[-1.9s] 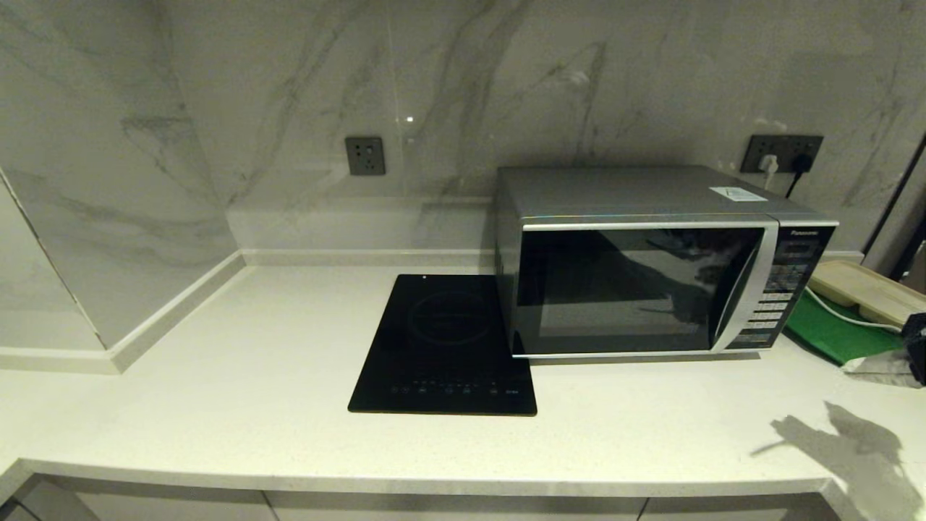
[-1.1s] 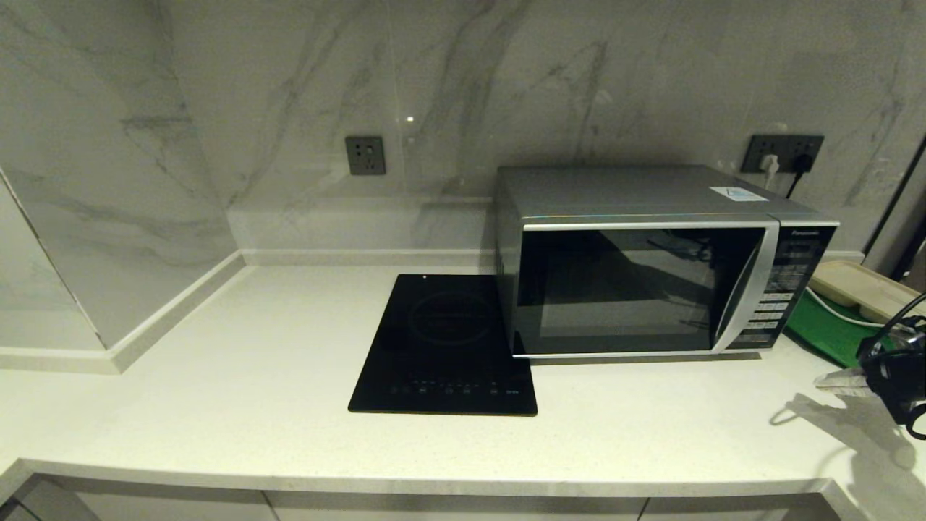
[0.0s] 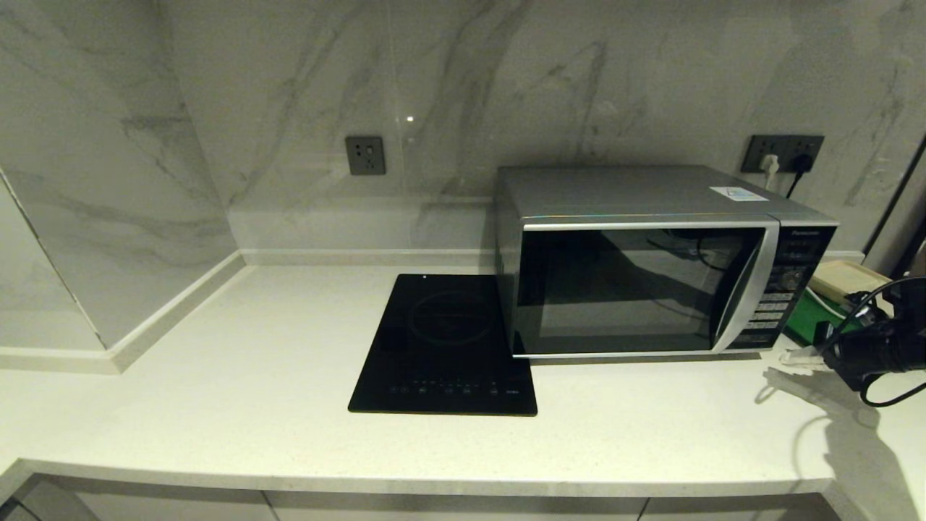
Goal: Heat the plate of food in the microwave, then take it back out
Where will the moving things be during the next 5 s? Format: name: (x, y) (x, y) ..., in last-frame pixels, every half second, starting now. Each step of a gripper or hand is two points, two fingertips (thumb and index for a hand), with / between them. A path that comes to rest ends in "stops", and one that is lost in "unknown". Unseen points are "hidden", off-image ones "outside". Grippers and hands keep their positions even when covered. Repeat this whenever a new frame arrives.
human hand: outside outside outside outside outside outside outside outside (922, 441)/(877, 388) (812, 375)/(783, 321) (729, 321)/(715, 263)
robot's right gripper: (754, 362)/(755, 363) (741, 353)/(742, 353) (735, 346)/(736, 347) (731, 341)/(732, 342) (732, 336)/(732, 337) (756, 369)/(756, 370) (806, 334)/(807, 335) (810, 231)/(811, 232) (881, 236)/(882, 236) outside outside

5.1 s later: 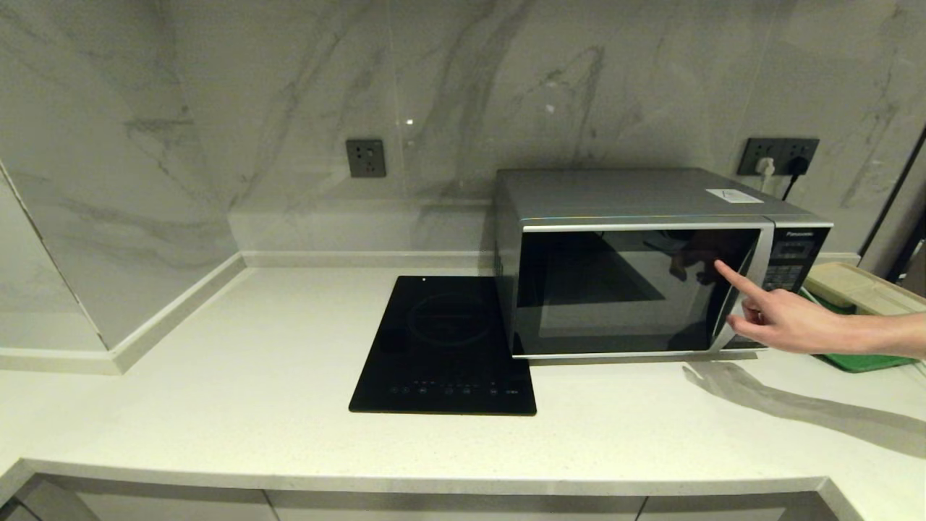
robot's right gripper: outside outside outside outside outside outside outside outside (911, 259)/(915, 259) (805, 315)/(807, 315) (738, 331)/(789, 337)

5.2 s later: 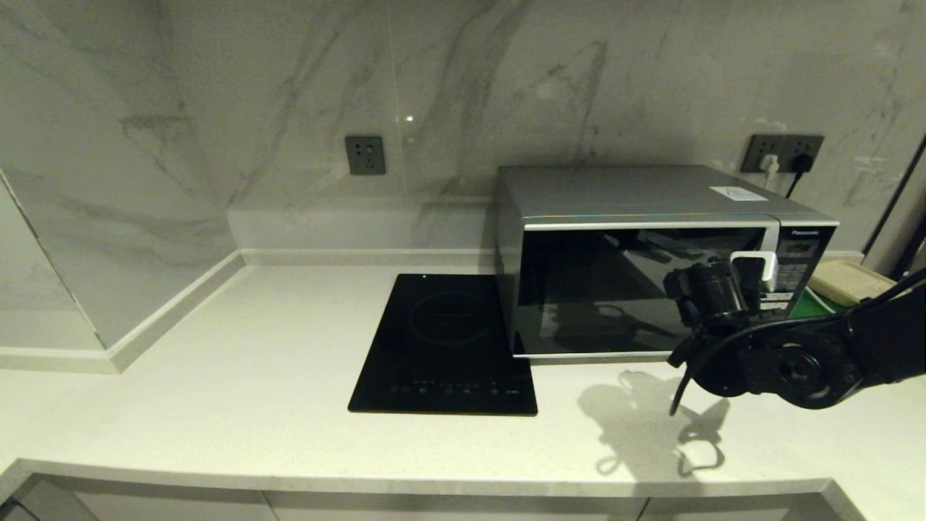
robot's right gripper: (717, 324)/(775, 331) (693, 314)/(755, 326) (701, 302)/(762, 316) (701, 300)/(762, 316) (708, 294)/(769, 310) (719, 292)/(781, 311) (724, 306)/(788, 328) (728, 310)/(794, 333) (735, 323)/(805, 347) (710, 332)/(780, 355) (674, 330)/(718, 338)

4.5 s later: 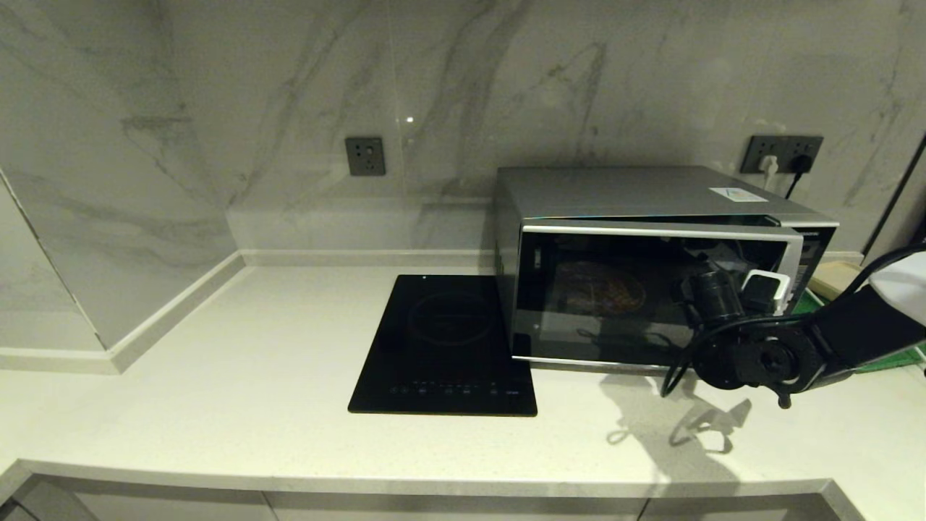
microwave door: (650, 297) (650, 297) (650, 297) (650, 297) (650, 297) (650, 297) (654, 301) (671, 323) (683, 355) (666, 374) (627, 384)
robot's right gripper: (706, 333)/(776, 355) (675, 325)/(717, 333) (735, 189)/(737, 190) (738, 183)/(740, 184) (732, 208)/(733, 210) (723, 223)/(724, 224) (723, 230)/(724, 231) (748, 264)/(750, 266) (769, 300)/(771, 301) (741, 334)/(743, 335) (673, 380)/(674, 379)

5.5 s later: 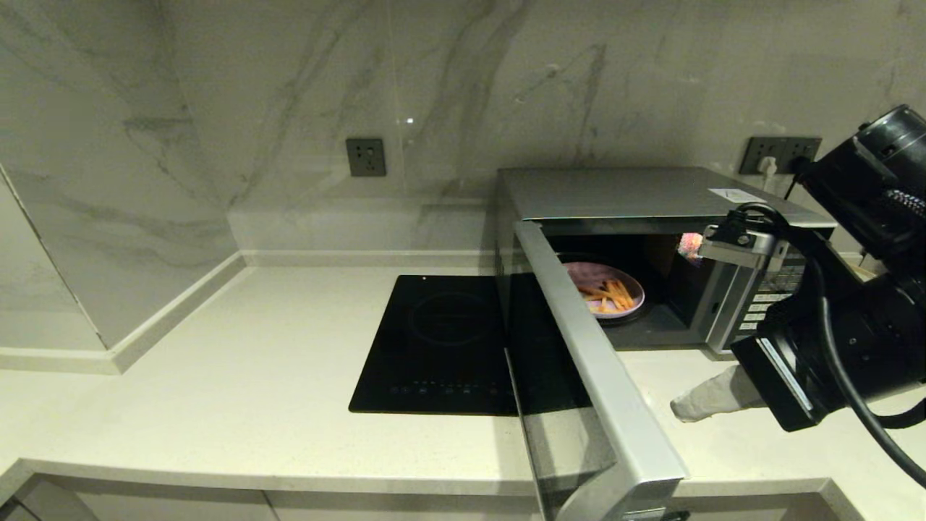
microwave door: (580, 392) (567, 393) (556, 394) (562, 394) stops
robot's right gripper: (658, 413)/(660, 412) (647, 425)/(648, 424) (653, 362)/(654, 362) (662, 297)/(673, 308) (631, 279)/(660, 310) (622, 293)/(660, 326) (608, 300)/(647, 334) (604, 306)/(643, 340) (604, 310)/(642, 345) stops

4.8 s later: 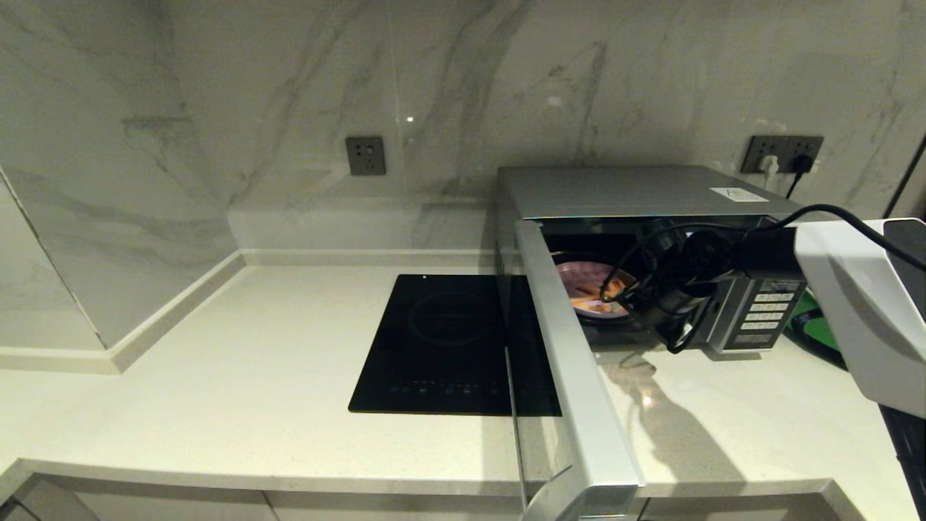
robot's right gripper: (602, 316)/(641, 351) (603, 317)/(641, 353) (604, 318)/(642, 353) (605, 320)/(643, 356) (606, 319)/(645, 355) (606, 318)/(645, 354) (605, 321)/(644, 357) (605, 319)/(644, 355) (613, 324)/(636, 347) (624, 333)/(625, 334) (624, 329)/(625, 330)

